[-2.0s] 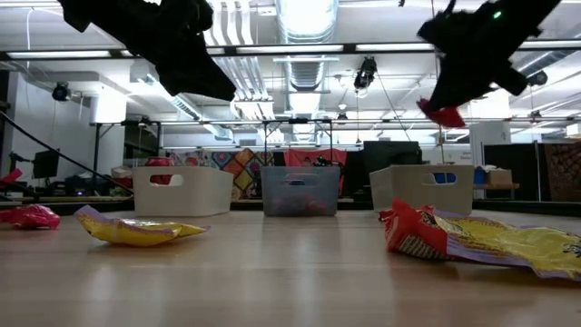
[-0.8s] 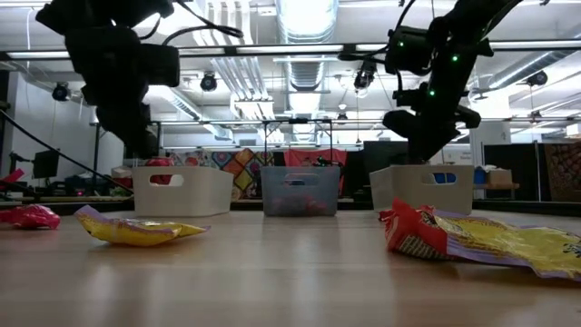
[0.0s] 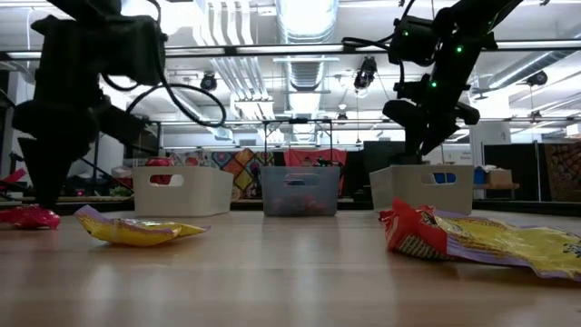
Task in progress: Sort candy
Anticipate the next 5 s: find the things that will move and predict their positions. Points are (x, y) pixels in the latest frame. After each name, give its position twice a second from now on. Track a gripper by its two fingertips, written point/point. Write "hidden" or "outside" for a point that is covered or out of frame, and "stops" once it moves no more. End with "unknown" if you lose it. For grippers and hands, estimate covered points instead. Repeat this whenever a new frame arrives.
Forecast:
red candy packet: (29, 216) (27, 213) (33, 201) (131, 138) (229, 75) (288, 39) (291, 43) (333, 69) (419, 135) (428, 165) hidden
robot's left gripper: (44, 204)/(42, 207) (35, 218)/(28, 223) (51, 207)/(51, 208) (206, 74)/(206, 74) (275, 21)/(275, 21) (301, 17)/(301, 17) (302, 16)/(302, 16) (280, 28)/(280, 12) (222, 76)/(221, 62) (213, 97)/(212, 84) (205, 97)/(202, 83)
robot's right gripper: (409, 154)/(422, 152) (407, 153)/(420, 152) (405, 152)/(417, 151) (379, 120)/(388, 123) (313, 26)/(315, 35) (281, 44)/(287, 53) (283, 42)/(285, 45) (313, 63)/(314, 64) (421, 137)/(423, 137) (427, 156)/(432, 156) (420, 153)/(431, 152)

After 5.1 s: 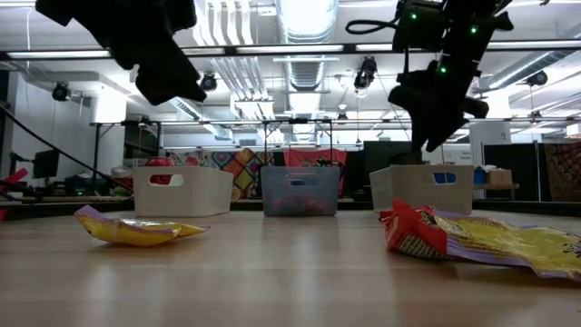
yellow and purple candy packet: (138, 229) (138, 229) (140, 229) (145, 223) (145, 195) (186, 132) (184, 156) hidden hidden hidden hidden
robot's left gripper: (201, 96)/(195, 81) (163, 120)/(127, 103) (142, 206)/(100, 203) (123, 239)/(110, 241) (116, 195)/(114, 195) (186, 122)/(186, 122) (173, 159)/(173, 159) (181, 177)/(183, 177) (180, 181)/(186, 182) (201, 139)/(205, 136) (210, 94)/(212, 90)
robot's right gripper: (416, 149)/(429, 149) (399, 124)/(410, 126) (398, 121)/(408, 124) (395, 120)/(406, 123) (395, 120)/(406, 123) (392, 118)/(403, 122) (392, 118)/(403, 121) (393, 118)/(403, 121) (393, 119)/(403, 122) (417, 125)/(413, 127) (425, 186)/(418, 181)

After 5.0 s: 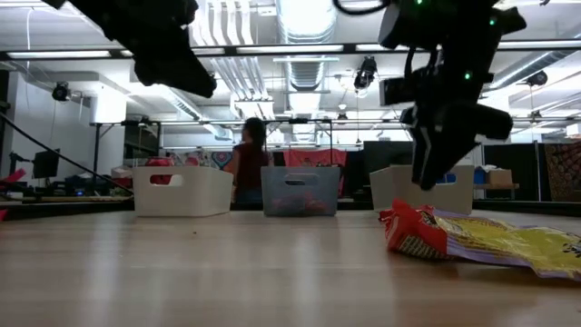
orange-red candy packet: (406, 216) (406, 215) (405, 216) (404, 216) (403, 216) (401, 214) (360, 151) (319, 118) (302, 145) (300, 187) (299, 201)
robot's left gripper: (210, 94)/(212, 90) (208, 93)/(210, 87) (212, 108)/(215, 104) (211, 108)/(213, 104) (212, 107)/(214, 103) (213, 110)/(215, 105) (209, 109)/(210, 104) (134, 144)/(134, 138) (57, 166)/(62, 166) (54, 166)/(61, 166) (13, 164)/(25, 167)
robot's right gripper: (425, 186)/(418, 181) (425, 215)/(421, 208) (421, 205)/(421, 205) (394, 150)/(394, 150) (417, 207)/(412, 199) (415, 221)/(413, 219) (383, 172)/(383, 172) (319, 108)/(319, 108) (309, 141)/(309, 141) (304, 147)/(304, 144) (300, 133)/(301, 131)

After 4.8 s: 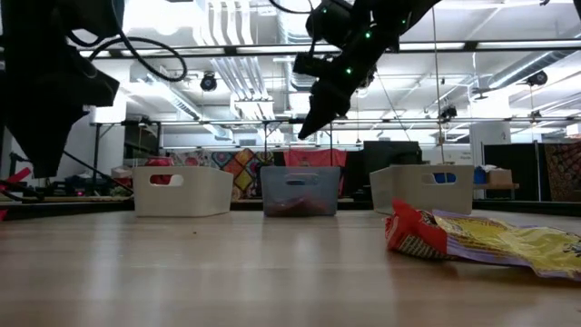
red candy packet: (0, 216) (0, 216) (0, 216) (0, 217) (16, 214) (110, 162) (237, 78) (269, 51) (274, 52) (288, 70) (357, 119)
robot's left gripper: (38, 165)/(48, 167) (3, 172)/(15, 177) outside outside outside (129, 170)/(129, 170) (254, 59)/(254, 59) (286, 29)/(286, 29) (284, 24)/(283, 16) (272, 19)/(271, 9) (226, 52)/(222, 33)
robot's right gripper: (302, 137)/(304, 135) (298, 131)/(298, 129) (302, 134)/(302, 132) (303, 134)/(303, 133) (304, 135)/(304, 134) (329, 121)/(327, 124) (283, 82)/(281, 90) (270, 35)/(268, 48) (269, 39)/(269, 42) (271, 50)/(271, 52) (356, 121)/(356, 121)

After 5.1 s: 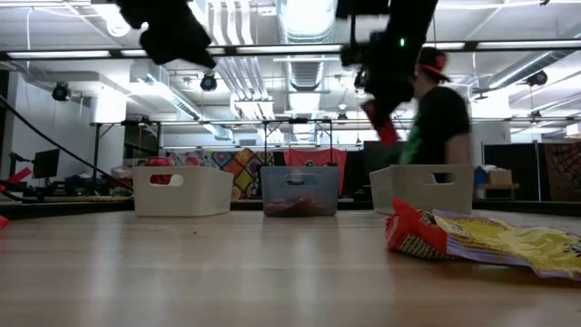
red candy packet: (379, 123) (407, 162) hidden hidden hidden hidden hidden hidden hidden hidden hidden
orange-red candy packet: (1, 223) (1, 223) (1, 223) (1, 223) (1, 223) (1, 223) (9, 214) (20, 204) (197, 116) (286, 106) (286, 154)
robot's left gripper: (212, 63)/(208, 45) (192, 88)/(189, 73) (192, 90)/(191, 76) (117, 131)/(116, 121) (33, 173)/(29, 176) outside outside (17, 215)/(17, 215) (227, 101)/(227, 100) (305, 82)/(305, 82) (295, 144)/(295, 144)
robot's right gripper: (378, 126)/(378, 125) (404, 152)/(406, 150) (403, 155)/(405, 154) (384, 115)/(385, 116) (392, 80)/(392, 82) (395, 86)/(395, 88) (394, 86)/(393, 88) (397, 87)/(397, 90) (429, 91)/(427, 94) (469, 100)/(466, 103) (460, 95)/(457, 98)

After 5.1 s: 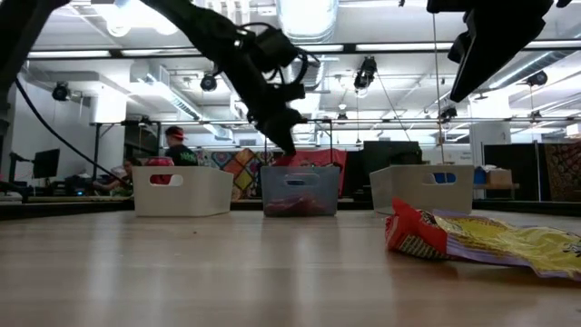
orange-red candy packet: (283, 165) (286, 183) (292, 195) stops
yellow and purple candy packet: (481, 233) (481, 233) (481, 233) (478, 232) (469, 231) (461, 230) (430, 193) (372, 117) (343, 81) (336, 81) (324, 88)
red lettered candy packet: (419, 233) (419, 233) (419, 233) (417, 232) (410, 232) (403, 231) (383, 228) (359, 224) stops
robot's left gripper: (292, 153)/(292, 153) (292, 161)/(294, 162) (295, 151)/(299, 151) (294, 102)/(295, 97) (255, 57)/(253, 46) (248, 67)/(246, 56) (268, 66)/(266, 53) (294, 71)/(291, 47) (315, 89)/(319, 64) (328, 70)/(329, 69) (296, 91)/(296, 91)
robot's right gripper: (460, 95)/(457, 98) (450, 93)/(449, 96) (446, 92)/(445, 95) (464, 128)/(462, 133) (508, 176)/(488, 183) (512, 250)/(496, 248) (466, 197)/(465, 197) (385, 106)/(385, 106) (365, 84)/(366, 84) (361, 80)/(361, 80) (357, 64)/(363, 63)

